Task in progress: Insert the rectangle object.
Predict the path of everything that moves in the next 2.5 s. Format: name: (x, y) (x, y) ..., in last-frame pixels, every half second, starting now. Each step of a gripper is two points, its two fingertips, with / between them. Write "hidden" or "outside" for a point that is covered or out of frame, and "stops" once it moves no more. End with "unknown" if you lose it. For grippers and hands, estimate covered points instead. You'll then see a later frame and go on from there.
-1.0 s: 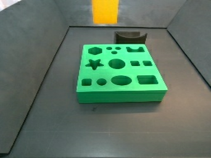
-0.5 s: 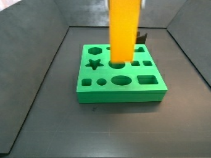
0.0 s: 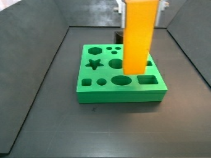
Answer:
orange rectangular block: (138, 36) (154, 40) (168, 30) (173, 34) (164, 49) (158, 52)
gripper: (149, 26)/(130, 28) (167, 30)/(147, 32) (180, 18)/(159, 21) (183, 26)/(165, 28) (174, 42)/(158, 44) (169, 44)/(152, 45)

